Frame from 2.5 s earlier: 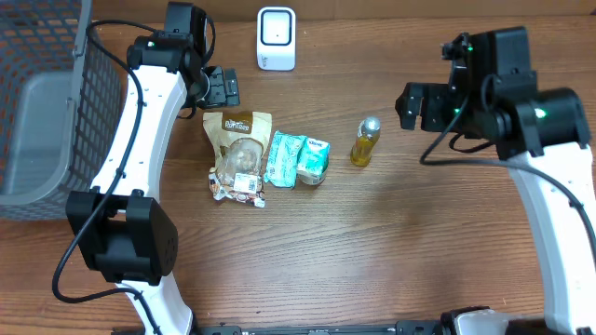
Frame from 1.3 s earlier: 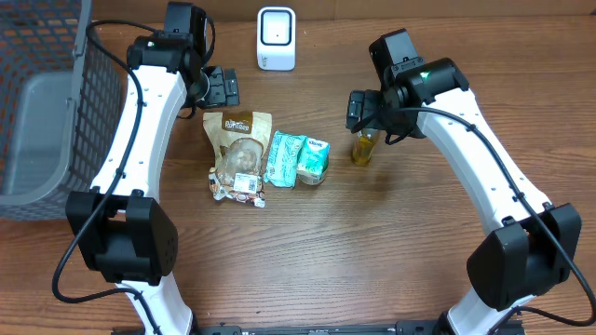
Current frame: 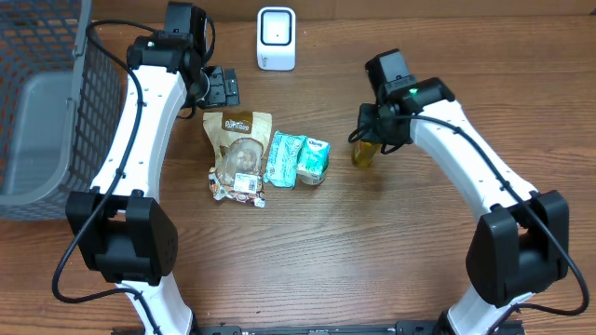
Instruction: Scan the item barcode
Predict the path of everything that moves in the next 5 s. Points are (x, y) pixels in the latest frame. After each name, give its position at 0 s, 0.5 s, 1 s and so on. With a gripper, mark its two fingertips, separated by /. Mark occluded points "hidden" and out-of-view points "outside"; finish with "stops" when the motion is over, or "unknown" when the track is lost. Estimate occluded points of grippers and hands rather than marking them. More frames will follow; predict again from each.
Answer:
yellow bottle with silver cap: (366, 145) (366, 150) (362, 152) (350, 161) (337, 170) (341, 139) (349, 91) (352, 42) hidden (282, 11) (269, 13)
robot's left gripper: (183, 104)/(229, 97) (183, 104)/(229, 97) (183, 104)/(229, 97) (180, 97)/(226, 90) (142, 105)/(186, 89) stops
robot's right gripper: (367, 133)/(380, 135) (400, 119)/(409, 123) (376, 139)/(381, 139) (356, 154)/(360, 155) (355, 153)/(358, 154) (359, 131)/(366, 130) (365, 82)/(374, 82) (328, 30)/(343, 25) (286, 37)/(297, 30) (272, 24)/(282, 16) (260, 33)/(266, 23)

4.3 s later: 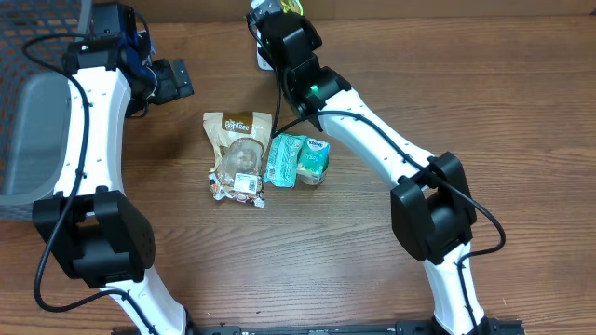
yellow bottle with silver cap: (290, 9) (273, 12) (266, 13) (269, 12) (323, 34) (409, 69) (463, 113) (468, 168) (448, 213) (462, 228) (462, 228)
robot's right gripper: (278, 22)/(289, 15) (265, 32)/(272, 22) (261, 33)/(265, 22) (273, 24)/(279, 13) (276, 18)/(284, 9) (391, 16)/(405, 12) (482, 106)/(496, 112) (482, 119)/(504, 131) (474, 122)/(504, 137) (452, 149)/(477, 164) (390, 157)/(410, 165)

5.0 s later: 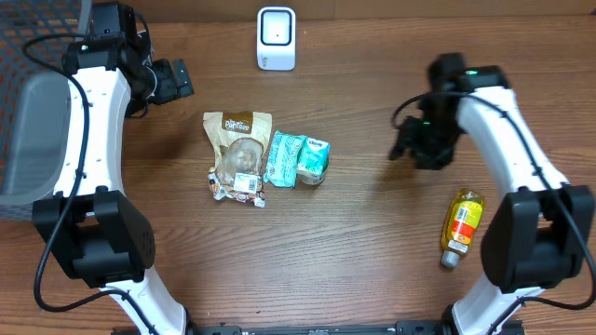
small teal Kleenex tissue pack: (314, 157) (314, 157) (313, 159) (304, 165) (281, 206) stops
white jar with green lid: (313, 170) (313, 170) (313, 170) (313, 170) (313, 170) (313, 170) (313, 170) (315, 170) (319, 171) (327, 173) (328, 173)
robot's right gripper: (390, 157)/(410, 165) (320, 154)/(336, 157) (318, 157)/(332, 161) (308, 168)/(308, 168) (284, 174)/(306, 173) (287, 149)/(328, 146) (295, 163)/(338, 160) (294, 162)/(336, 160) (307, 163)/(337, 162) (320, 175)/(350, 174) (311, 154)/(348, 150)

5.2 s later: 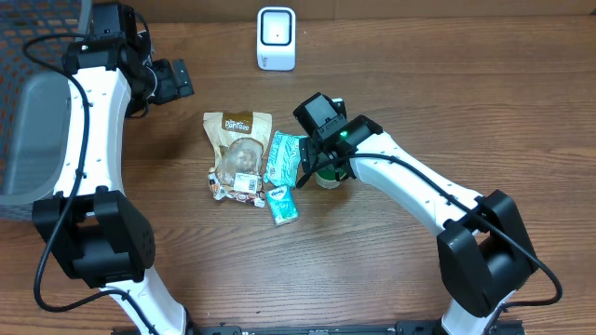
white jar with green lid: (329, 173) (329, 173) (329, 173) (329, 173) (329, 173) (329, 173) (331, 174) (334, 174) (336, 176) (339, 180) (341, 182)
robot's right gripper: (313, 156)/(349, 151) (310, 157)/(353, 150) (308, 160)/(349, 147) (308, 166)/(348, 151) (307, 167)/(348, 151) (309, 171)/(349, 156) (306, 167)/(346, 152) (316, 163)/(348, 152) (328, 169)/(355, 166) (321, 174)/(359, 177) (330, 176)/(357, 169)

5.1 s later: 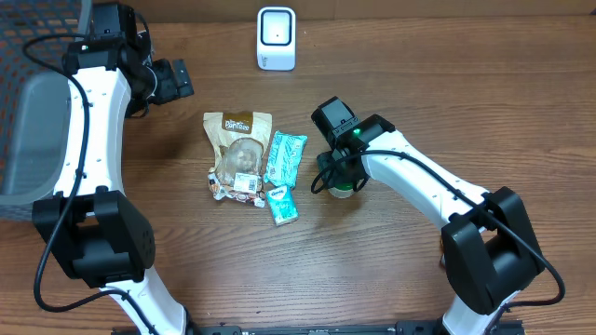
white jar with green lid: (342, 182) (333, 182) (334, 182) (336, 182) (336, 182) (336, 182) (338, 183) (334, 192) (330, 202) (323, 210) (314, 214)
robot's right gripper: (330, 176)/(357, 170) (320, 173)/(355, 178) (316, 179)/(358, 174) (318, 175)/(356, 167) (321, 176)/(359, 169) (320, 176)/(358, 169) (324, 183)/(355, 177) (327, 183)/(353, 178) (330, 181)/(357, 182) (303, 208)/(331, 217) (295, 214)/(322, 227)

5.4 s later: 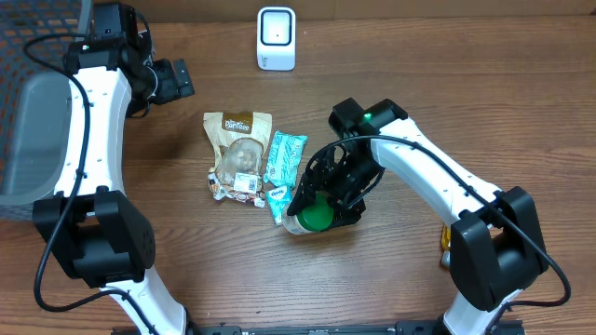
white jar with green lid: (307, 218) (307, 219) (307, 220) (307, 220) (304, 215) (285, 133) (298, 34) hidden (269, 9) (271, 14) (275, 22)
robot's right gripper: (293, 215)/(320, 229) (293, 218)/(320, 233) (293, 218)/(320, 233) (293, 218)/(319, 233) (292, 215)/(316, 228) (277, 142)/(292, 150) (307, 27)/(312, 37) outside (275, 5)/outside (266, 29)/(289, 21) (273, 28)/(296, 23)

